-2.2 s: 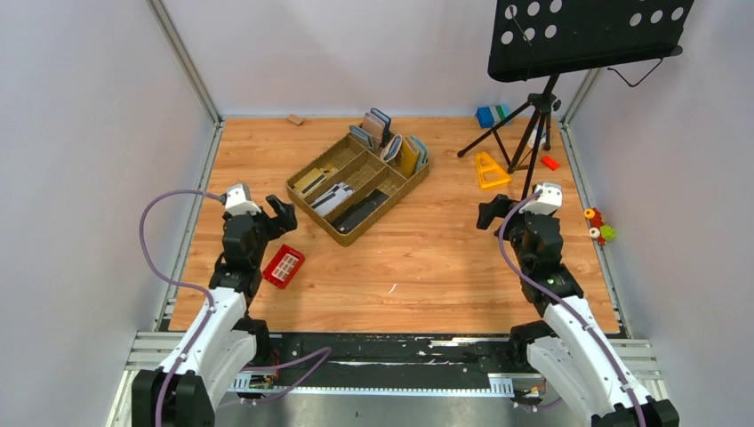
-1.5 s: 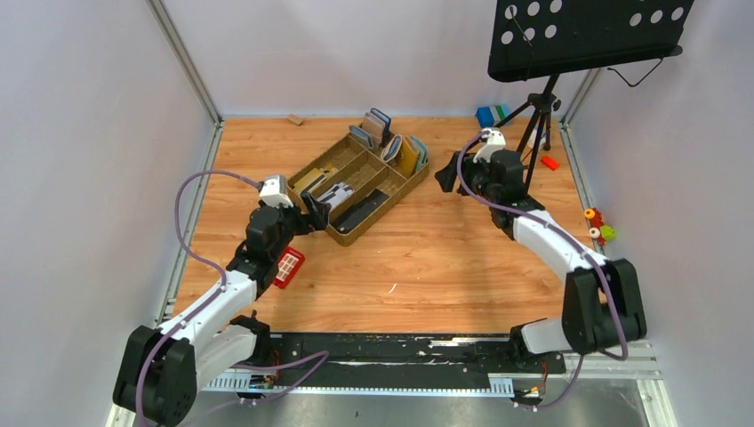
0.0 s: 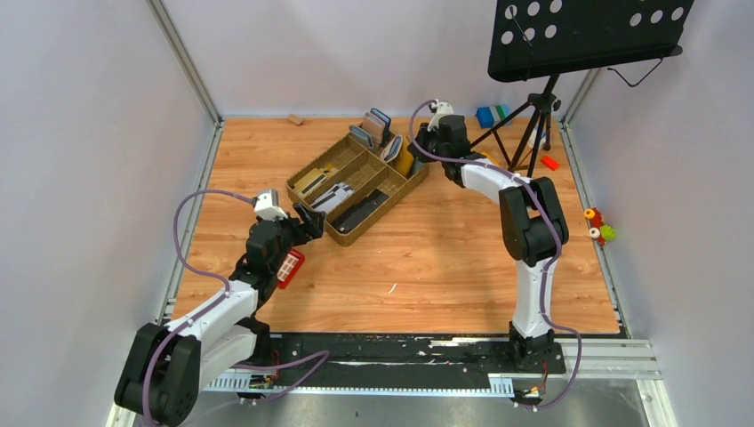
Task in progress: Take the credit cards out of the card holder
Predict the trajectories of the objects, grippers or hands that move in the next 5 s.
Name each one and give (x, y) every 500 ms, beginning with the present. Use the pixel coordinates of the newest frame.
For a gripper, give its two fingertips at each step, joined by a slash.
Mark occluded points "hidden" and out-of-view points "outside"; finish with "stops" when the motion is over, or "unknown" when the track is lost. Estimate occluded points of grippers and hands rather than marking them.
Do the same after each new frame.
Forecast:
yellow card holder: (404, 159) (409, 148) (423, 200) (435, 243) (440, 250) (437, 251) (435, 252) (435, 252) (426, 252) (420, 252) (417, 254)
robot's left gripper: (299, 218)/(322, 212) (306, 217)/(329, 214) (332, 215)/(352, 218) (366, 222)/(384, 233) (397, 250)/(402, 254) (420, 261)/(420, 261) (414, 254)/(414, 254) (405, 255)/(405, 255) (396, 248)/(396, 248) (375, 241)/(379, 243) (350, 249)/(376, 256)
robot's right gripper: (412, 147)/(414, 147) (416, 137)/(418, 137) (437, 186)/(439, 186) (448, 231)/(472, 236) (475, 230)/(479, 231) (465, 234)/(466, 234) (454, 248)/(455, 248) (466, 248)/(467, 248) (437, 268)/(438, 268) (422, 254)/(446, 249) (416, 247)/(441, 246)

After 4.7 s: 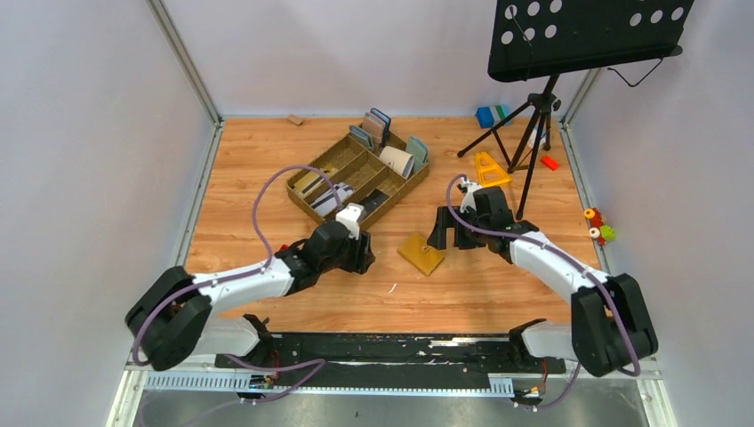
yellow card holder: (422, 252) (414, 256) (406, 259) (405, 259) (405, 259) (407, 259) (409, 259) (422, 257) (436, 253) (432, 251) (425, 248)
robot's left gripper: (359, 252)/(374, 257) (344, 256)/(370, 259) (359, 267)/(381, 269) (378, 268)/(397, 269) (387, 263)/(396, 263) (393, 260)/(393, 260) (393, 261)/(393, 261) (395, 258)/(395, 258) (392, 258)/(392, 258) (393, 269)/(401, 270) (404, 270)/(413, 270)
robot's right gripper: (427, 242)/(454, 240) (407, 254)/(427, 251) (408, 262)/(427, 258) (403, 257)/(417, 254) (405, 254)/(415, 252) (411, 255)/(424, 253) (408, 258)/(425, 253) (418, 253)/(431, 250) (441, 252)/(455, 249) (438, 255)/(459, 254) (432, 250)/(438, 250)

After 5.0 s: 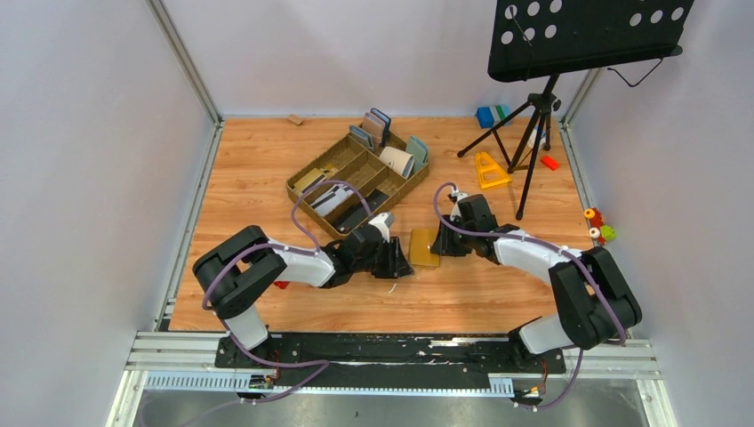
yellow card holder: (425, 248) (422, 252) (419, 255) (420, 258) (415, 259) (407, 258) (407, 260) (407, 263) (404, 265) stops
robot's left gripper: (404, 270)/(413, 271) (401, 263)/(410, 262) (406, 262)/(410, 262) (408, 267)/(408, 267) (402, 267)/(402, 267) (393, 262)/(393, 262) (394, 264)/(394, 264) (393, 265)/(393, 265) (392, 262)/(392, 262) (385, 267)/(385, 267) (376, 265)/(379, 266)
robot's right gripper: (432, 250)/(438, 250) (430, 255)/(434, 255) (429, 257)/(432, 257) (420, 263)/(434, 263) (418, 262)/(432, 260) (438, 257)/(449, 256) (406, 255)/(429, 253) (410, 261)/(423, 260) (434, 270)/(436, 270) (419, 270)/(444, 268) (401, 269)/(423, 265)

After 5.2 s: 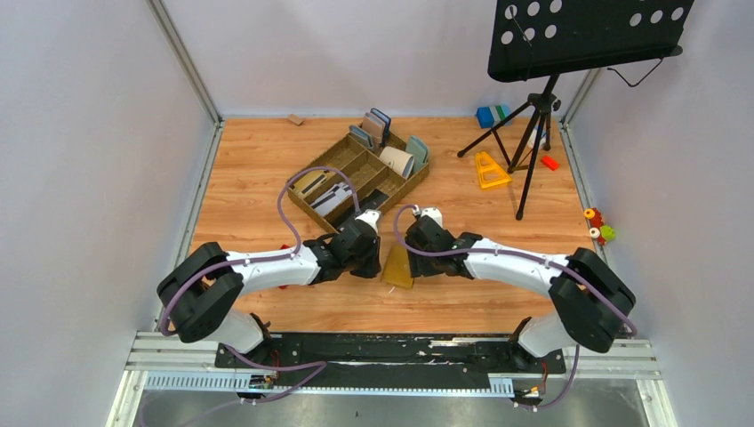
robot's left gripper: (376, 267)/(379, 268) (378, 267)/(382, 268) (375, 259)/(401, 269) (385, 263)/(408, 272) (390, 265)/(396, 267) (388, 264)/(388, 264) (389, 269)/(389, 269) (395, 272)/(395, 272) stops
robot's right gripper: (413, 269)/(430, 266) (426, 272)/(427, 272) (416, 265)/(418, 265) (414, 268)/(415, 268) (416, 265)/(417, 265) (420, 267)/(435, 265) (409, 277)/(423, 277) (407, 273)/(412, 273) (402, 271)/(422, 272) (407, 276)/(417, 277) (406, 275)/(425, 277)

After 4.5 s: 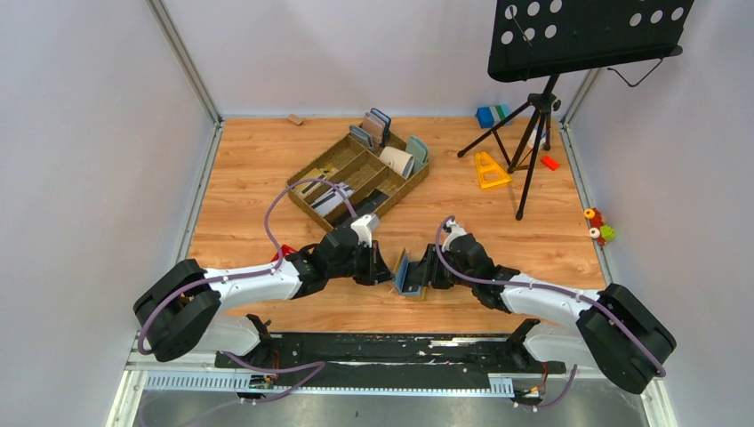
yellow card holder: (409, 275) (407, 276) (406, 278) (405, 279) (403, 281) (402, 282) (400, 283) (399, 285) stops
robot's left gripper: (394, 277)/(394, 277) (394, 277)/(394, 277) (396, 279)/(396, 279) (383, 278)/(383, 278) (352, 276)/(372, 283) (374, 272)/(391, 279) (387, 275)/(392, 277) (382, 276)/(400, 280) (382, 280)/(401, 283) (383, 281)/(403, 285) (379, 282)/(397, 285)
robot's right gripper: (408, 276)/(417, 277) (407, 275)/(426, 277) (407, 276)/(421, 278) (414, 274)/(417, 274) (407, 272)/(410, 272) (397, 279)/(400, 278) (399, 271)/(403, 271) stops

